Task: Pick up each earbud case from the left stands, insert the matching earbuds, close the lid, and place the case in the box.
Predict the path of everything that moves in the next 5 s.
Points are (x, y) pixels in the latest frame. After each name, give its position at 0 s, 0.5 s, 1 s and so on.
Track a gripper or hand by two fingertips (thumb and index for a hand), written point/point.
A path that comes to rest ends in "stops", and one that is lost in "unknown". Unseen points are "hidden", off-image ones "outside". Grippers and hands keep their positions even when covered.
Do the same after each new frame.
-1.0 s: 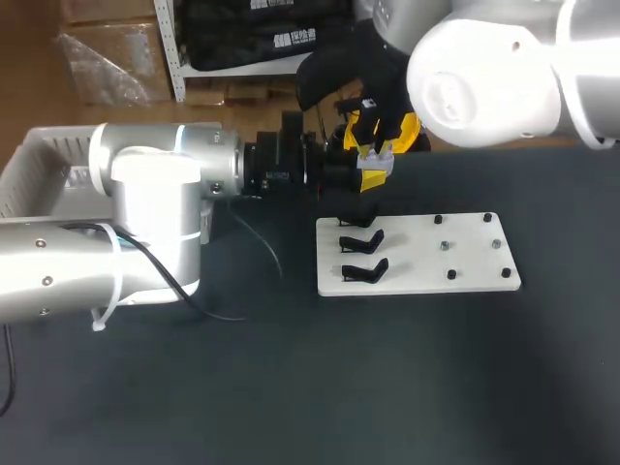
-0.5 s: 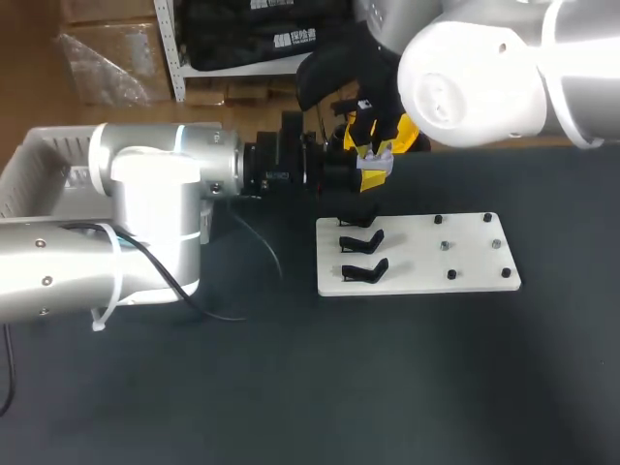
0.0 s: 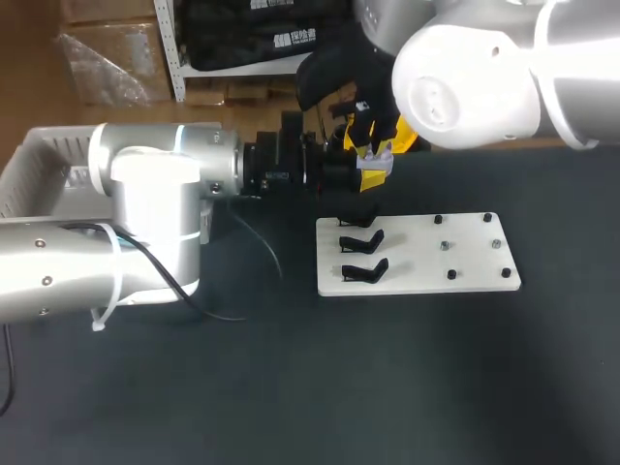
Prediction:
robot's right gripper: (365, 155)/(374, 152) (367, 158)/(377, 155) (368, 158)/(378, 155) (367, 160)/(376, 156) (362, 161)/(378, 155) (360, 161)/(378, 155) (358, 161)/(380, 153) (357, 160)/(380, 152) (353, 129)/(376, 123) (370, 125)/(396, 123) (367, 134)/(399, 131)

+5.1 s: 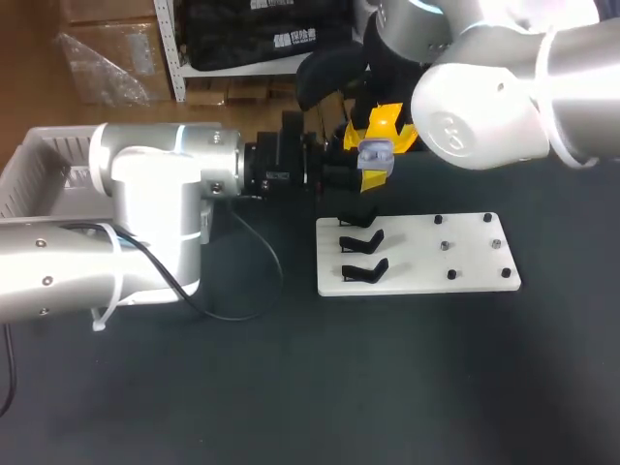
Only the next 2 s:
lavender earbud case: (376, 158) (371, 155) (322, 131) (216, 118) (151, 133)
human hand: outside outside (385, 69)/(372, 73) (381, 83)/(365, 88) (382, 82)/(361, 90)
robot's left gripper: (383, 164)/(385, 175) (383, 164)/(384, 175) (332, 120)/(334, 132) (199, 112)/(203, 124) (151, 155)/(156, 165)
robot's right gripper: (366, 136)/(400, 132) (376, 126)/(412, 124) (407, 120)/(458, 124) (399, 134)/(461, 142) (404, 153)/(467, 165)

